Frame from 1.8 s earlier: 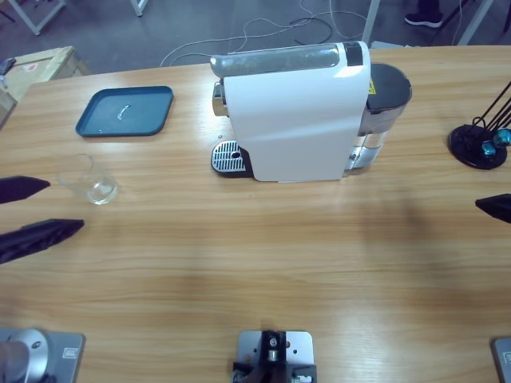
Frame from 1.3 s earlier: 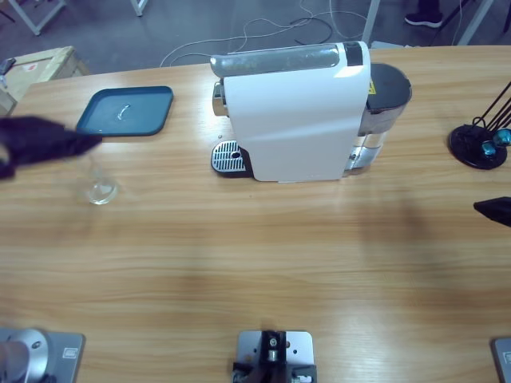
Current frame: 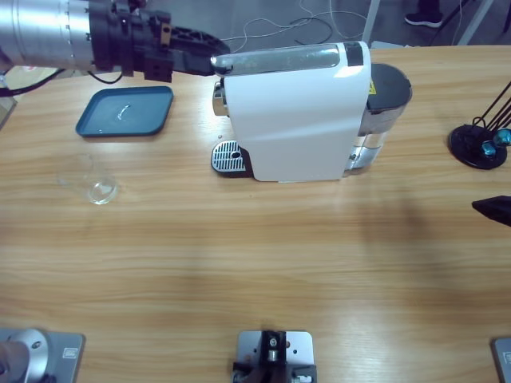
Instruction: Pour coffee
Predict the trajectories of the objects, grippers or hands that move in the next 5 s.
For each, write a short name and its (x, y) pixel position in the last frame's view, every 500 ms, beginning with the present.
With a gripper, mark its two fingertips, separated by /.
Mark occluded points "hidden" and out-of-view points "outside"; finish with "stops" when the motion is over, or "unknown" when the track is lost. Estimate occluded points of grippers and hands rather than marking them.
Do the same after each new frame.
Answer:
blue coffee capsule: (502, 137) (502, 137) (502, 137) (502, 137) (502, 137) hidden hidden hidden (474, 44) (313, 25) (211, 12)
silver coffee machine lever: (275, 59) (302, 44) (328, 29) (333, 26) stops
left gripper: (230, 50)/(226, 66) (182, 67)/(183, 78) (133, 83)/(140, 90) (116, 96)/(136, 113) (107, 108)/(142, 138) (107, 115)/(148, 150) (115, 118)/(155, 153) (122, 122)/(162, 156) (101, 118)/(140, 153) (70, 121)/(109, 154) (51, 124)/(91, 156)
right gripper: (472, 204)/(509, 166) outside outside outside (489, 145)/(497, 132) outside outside outside (454, 69)/(484, 41) (309, 50)/(319, 26) (217, 36)/(214, 14)

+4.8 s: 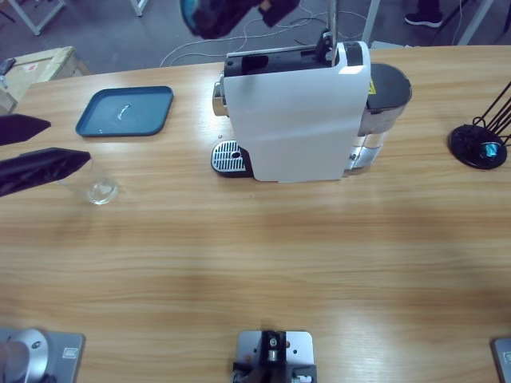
blue coffee capsule: (192, 11) (240, 14) (244, 57) hidden hidden hidden hidden hidden hidden hidden hidden
silver coffee machine lever: (333, 26) (333, 26) (333, 26) (333, 26) hidden (333, 26) (325, 24) (298, 32) (277, 48) (275, 58) (275, 60)
left gripper: (51, 124)/(91, 156) (52, 124)/(91, 156) (52, 124)/(91, 156) (52, 124)/(91, 156) (52, 124)/(91, 156) (53, 126)/(91, 154) (48, 125)/(86, 152) (30, 137)/(64, 167) (22, 146)/(55, 178) (21, 148)/(55, 181) (43, 152)/(72, 178)
right gripper: (200, 36)/(195, 14) (244, 35)/(244, 14) (246, 73)/(251, 52) (243, 74)/(248, 53) (243, 122)/(244, 110) outside outside (247, 11)/(238, 2) (239, 47)/(237, 37) (238, 65)/(238, 56) (295, 97)/(297, 89)

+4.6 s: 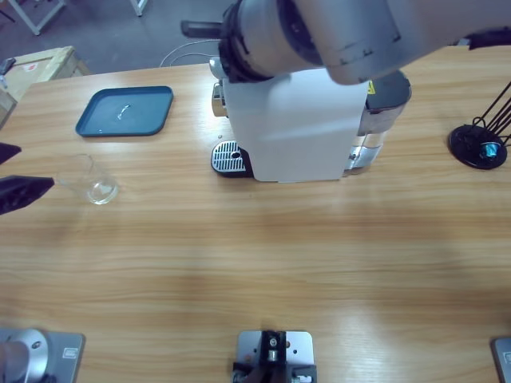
clear glass cup: (88, 180) (89, 179) (90, 179) (93, 177) (111, 166) (161, 142) (207, 137) (219, 143) stops
left gripper: (22, 148)/(55, 181) (48, 153)/(76, 177) (74, 158)/(96, 174) (97, 160)/(115, 169) (108, 148)/(137, 166) (156, 119)/(185, 155) (205, 109)/(226, 153) (223, 115)/(240, 156) (211, 120)/(228, 158) (172, 125)/(193, 163) (139, 130)/(163, 167)
right gripper: (238, 68)/(238, 58) (310, 104)/(312, 96) (382, 140)/(387, 135) (440, 171)/(447, 167) (466, 172)/(473, 167) outside outside outside outside outside outside

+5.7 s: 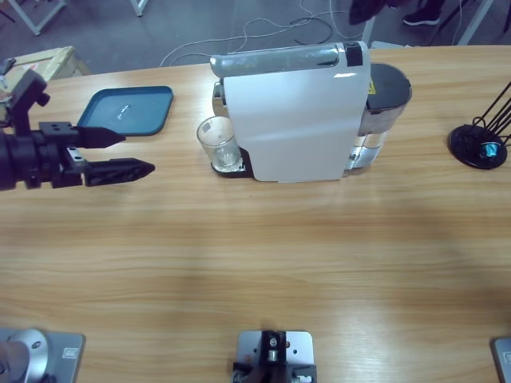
left gripper: (126, 138)/(155, 168) (128, 139)/(157, 167) (130, 139)/(160, 167) (129, 137)/(160, 165) (131, 136)/(161, 164) (132, 135)/(162, 164) (135, 134)/(165, 163) (137, 134)/(168, 162) (137, 135)/(168, 162) (142, 136)/(172, 164) (143, 137)/(172, 165)
right gripper: (351, 25)/(351, 18) (350, 42)/(350, 36) (350, 43)/(350, 37) outside outside (342, 22)/(342, 15) (345, 29)/(344, 23) (348, 39)/(347, 33) (359, 42)/(357, 36) (354, 41)/(353, 34) (347, 45)/(347, 38)

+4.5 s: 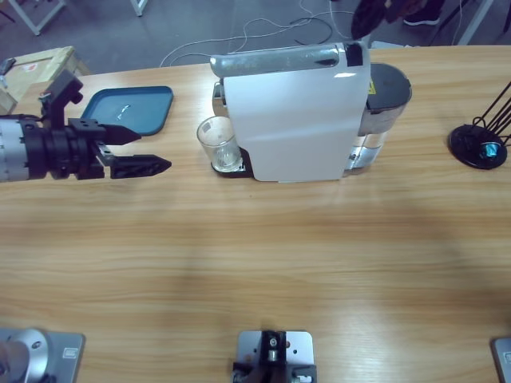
left gripper: (142, 136)/(172, 164) (143, 137)/(172, 165) (144, 138)/(174, 166) (146, 139)/(175, 166) (147, 139)/(176, 167) (150, 138)/(180, 167) (148, 133)/(179, 165) (149, 136)/(179, 169) (150, 140)/(180, 174) stops
right gripper: (354, 41)/(353, 34) (347, 45)/(347, 38) (350, 31)/(349, 25) (348, 29)/(347, 22) (334, 70)/(333, 62) (339, 76)/(337, 68) (398, 137)/(402, 131) (412, 166)/(438, 145) (411, 183)/(464, 143) (415, 191)/(472, 147) (421, 196)/(477, 151)

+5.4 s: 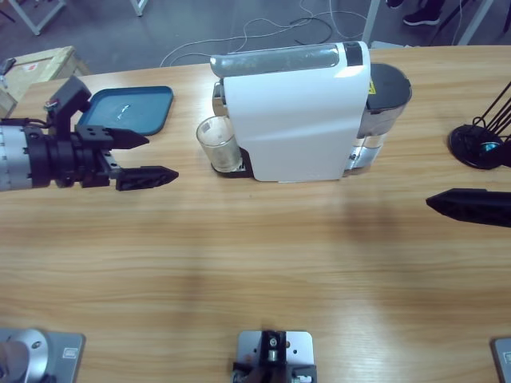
clear glass cup: (220, 144) (220, 144) (220, 144) (220, 144) (220, 144) (220, 144) (219, 143) (174, 123) (104, 89) (108, 91) (113, 94)
left gripper: (149, 140)/(179, 174) (153, 128)/(183, 163) (157, 116)/(188, 152) (174, 114)/(202, 150) (194, 115)/(220, 150) (214, 116)/(237, 150) (219, 115)/(239, 145) (169, 101)/(194, 121) (88, 72)/(118, 77) (94, 75)/(122, 79) (100, 77)/(125, 81)
right gripper: (426, 201)/(481, 155) (422, 210)/(475, 165) (418, 219)/(470, 174) (410, 226)/(461, 181) (402, 231)/(452, 188) (394, 237)/(442, 194) (390, 238)/(438, 195) (384, 237)/(431, 196) (374, 238)/(421, 197) (389, 243)/(435, 200) (403, 249)/(450, 203)

